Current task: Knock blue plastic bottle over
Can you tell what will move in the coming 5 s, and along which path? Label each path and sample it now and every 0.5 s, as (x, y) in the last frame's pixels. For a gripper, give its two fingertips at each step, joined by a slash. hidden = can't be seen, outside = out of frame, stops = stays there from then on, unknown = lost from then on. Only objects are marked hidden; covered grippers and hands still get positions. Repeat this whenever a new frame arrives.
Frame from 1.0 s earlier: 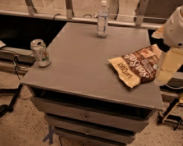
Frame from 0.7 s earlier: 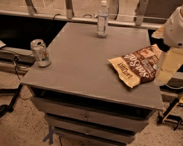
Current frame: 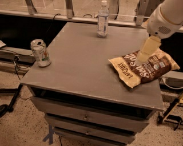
clear plastic bottle with blue label: (103, 21) (103, 21) (103, 20) (102, 20) (102, 20) (99, 20) (97, 19) (98, 18) (103, 22) (109, 29) (110, 35)
robot gripper: (138, 62)/(142, 26) (125, 49)/(136, 20) (113, 41)/(126, 17) (101, 35)/(114, 15) (90, 29)/(102, 13) (91, 25)/(98, 15) (92, 22)/(95, 16) (94, 22)/(96, 16) (99, 27)/(101, 20) (107, 33)/(108, 26) (109, 39)/(109, 31)

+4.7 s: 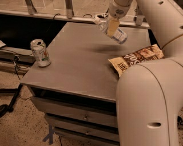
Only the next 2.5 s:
clear plastic bottle with blue label: (112, 31) (110, 37) (108, 42) (106, 48) (105, 50) (105, 50)
robot gripper: (110, 35)/(110, 27) (108, 41)/(108, 33) (107, 47)/(106, 39) (105, 54)/(103, 40) (108, 57)/(105, 36) (112, 57)/(108, 35)

